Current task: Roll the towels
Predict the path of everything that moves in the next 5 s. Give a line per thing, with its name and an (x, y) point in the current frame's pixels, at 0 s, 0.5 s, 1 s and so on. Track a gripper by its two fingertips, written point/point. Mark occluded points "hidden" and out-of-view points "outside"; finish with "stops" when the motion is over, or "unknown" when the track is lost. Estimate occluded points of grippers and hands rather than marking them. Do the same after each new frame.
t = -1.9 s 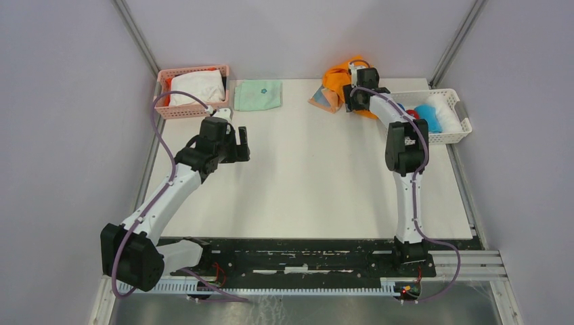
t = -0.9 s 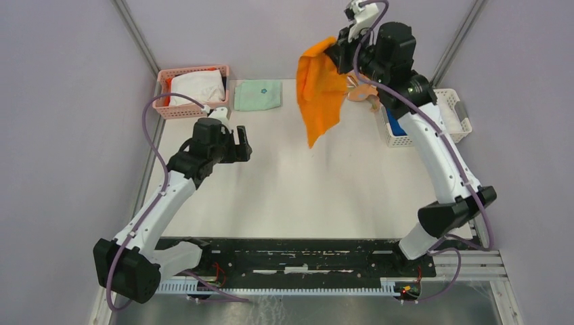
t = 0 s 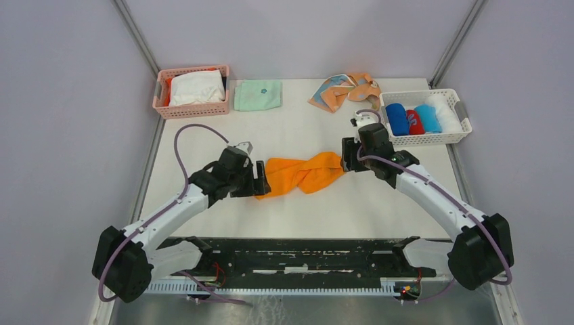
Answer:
robot's left gripper: (250, 190)/(269, 188) (246, 197)/(259, 190) (252, 187)/(253, 186) (249, 183)/(249, 183) (241, 170)/(241, 170) (215, 125)/(215, 125) (207, 153)/(207, 153) (231, 154)/(231, 154) (232, 139)/(232, 139) (227, 161)/(227, 161) (230, 165)/(230, 165)
robot's right gripper: (341, 162)/(356, 160) (340, 167)/(355, 167) (351, 158)/(364, 164) (350, 154)/(359, 161) (358, 153)/(358, 153) (383, 109)/(383, 109) (382, 144)/(382, 144) (363, 149)/(363, 149) (360, 136)/(360, 136) (360, 163)/(360, 163) (359, 179)/(359, 179)

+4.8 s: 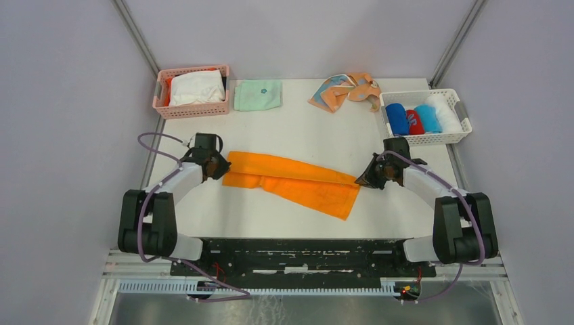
orange towel: (295, 181) (300, 170) (296, 173) (291, 178) (291, 170) (293, 170) (291, 179) (291, 179) (291, 179) (289, 180) (287, 182)
robot's left gripper: (227, 169)/(227, 169) (233, 158)/(233, 158) (232, 164)/(232, 164) (231, 162)/(231, 162) (230, 162)/(230, 162) (227, 151)/(227, 151) (228, 171)/(228, 171) (227, 171)/(227, 171) (227, 172)/(227, 172) (223, 169)/(223, 169) (221, 176)/(221, 176)
robot's right gripper: (357, 182)/(357, 182) (363, 140)/(363, 140) (357, 157)/(357, 157) (351, 190)/(351, 190) (355, 158)/(355, 158) (358, 156)/(358, 156) (352, 187)/(356, 190) (355, 181)/(362, 185) (356, 187)/(357, 188) (354, 184)/(354, 184) (351, 205)/(351, 205)

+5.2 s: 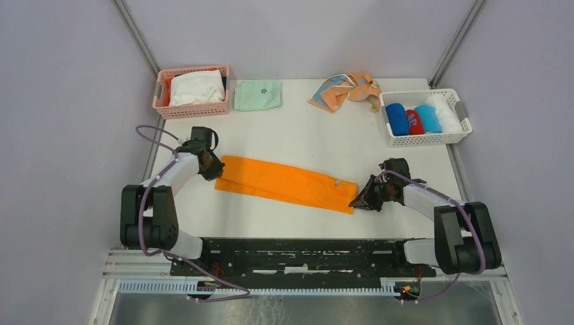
orange towel: (286, 183) (283, 190) (283, 192) (283, 195) (284, 197) (285, 198) (285, 198) (290, 191) (295, 183) stops
robot's left gripper: (219, 174)/(219, 174) (215, 194)/(215, 194) (210, 188)/(210, 188) (214, 206)/(214, 206) (214, 214)/(215, 212) (204, 193)/(213, 179) (223, 189)/(228, 185) (227, 188)/(229, 186) (233, 179)/(236, 177) (228, 176)/(239, 168) (212, 170)/(228, 162)
robot's right gripper: (351, 205)/(351, 205) (351, 204)/(351, 204) (351, 203)/(351, 203) (353, 202)/(353, 202) (354, 200)/(356, 202) (361, 182)/(368, 185) (346, 179)/(349, 180) (348, 174)/(350, 176) (358, 166)/(361, 168) (363, 153)/(371, 157) (357, 178)/(368, 180)

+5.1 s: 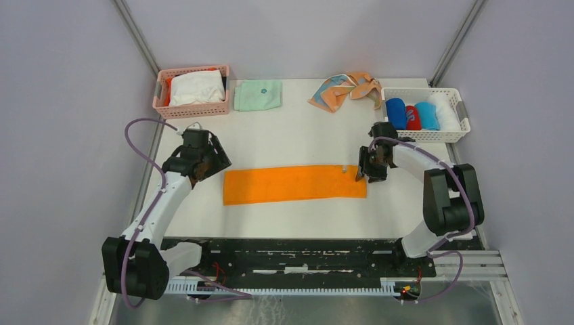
orange towel: (294, 183) (294, 183) (301, 183) (307, 183) (305, 185) (300, 187) (297, 189) (293, 190) (294, 188) stops
robot's left gripper: (212, 171)/(228, 162) (213, 175)/(228, 167) (225, 180)/(240, 172) (254, 189)/(267, 183) (265, 192)/(267, 191) (268, 192)/(269, 192) (267, 193)/(268, 192) (261, 195)/(264, 194) (246, 191)/(256, 186) (267, 190)/(270, 188) (260, 191)/(264, 188)
robot's right gripper: (357, 179)/(368, 181) (359, 182)/(361, 182) (389, 177)/(389, 177) (369, 164)/(369, 164) (310, 172)/(310, 172) (284, 179)/(284, 179) (277, 186)/(277, 186) (272, 194)/(280, 191) (303, 177)/(311, 176) (313, 184)/(318, 185) (317, 177)/(321, 178)

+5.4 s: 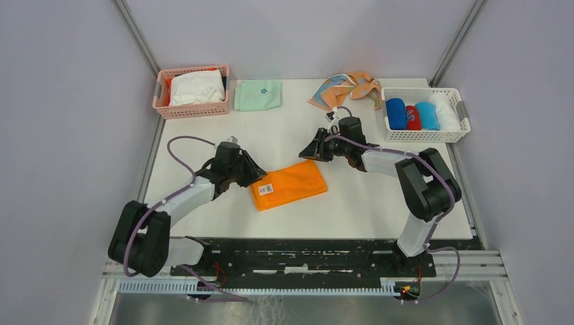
orange towel: (289, 185) (286, 178) (282, 169) (281, 168) (280, 168) (280, 173) (281, 176) stops
robot's left gripper: (261, 176)/(265, 173) (259, 181)/(261, 179) (272, 144)/(279, 140) (274, 145)/(285, 143) (280, 194)/(284, 194) (280, 202)/(290, 204) (291, 195)/(302, 202) (288, 201)/(297, 209) (298, 202)/(298, 203) (303, 199)/(303, 199) (302, 198)/(304, 199)
robot's right gripper: (301, 155)/(304, 156) (308, 161)/(311, 163) (306, 177)/(309, 179) (305, 169)/(308, 170) (305, 177)/(307, 178) (311, 178)/(316, 178) (325, 179)/(335, 179) (327, 181)/(338, 182) (326, 180)/(337, 181) (311, 181)/(323, 185) (314, 184)/(315, 185)

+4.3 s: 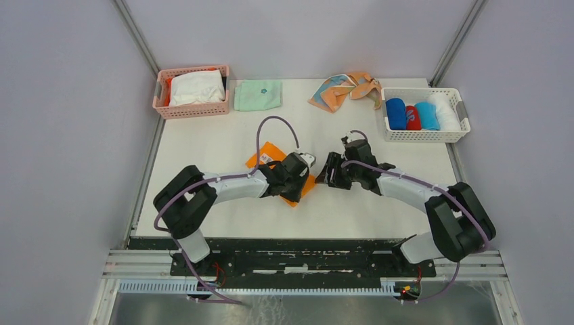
orange towel: (281, 174) (283, 175) (286, 175) (288, 176) (288, 177) (287, 176) (286, 175) (286, 175) (286, 175) (285, 174) (294, 175)
robot's left gripper: (300, 198)/(300, 198) (303, 199)/(303, 199) (303, 198)/(313, 205) (306, 196)/(315, 203) (313, 202)/(314, 203) (311, 195)/(311, 195) (305, 194)/(305, 194) (303, 194)/(303, 194) (304, 192)/(304, 192) (299, 192)/(301, 190) (281, 196)/(289, 194)
robot's right gripper: (316, 181)/(327, 184) (311, 183)/(316, 185) (318, 184)/(318, 184) (321, 189)/(321, 189) (321, 189)/(321, 189) (316, 173)/(323, 178) (318, 177)/(324, 181) (308, 176)/(314, 181) (306, 175)/(310, 179) (310, 176)/(310, 176) (320, 177)/(321, 177)

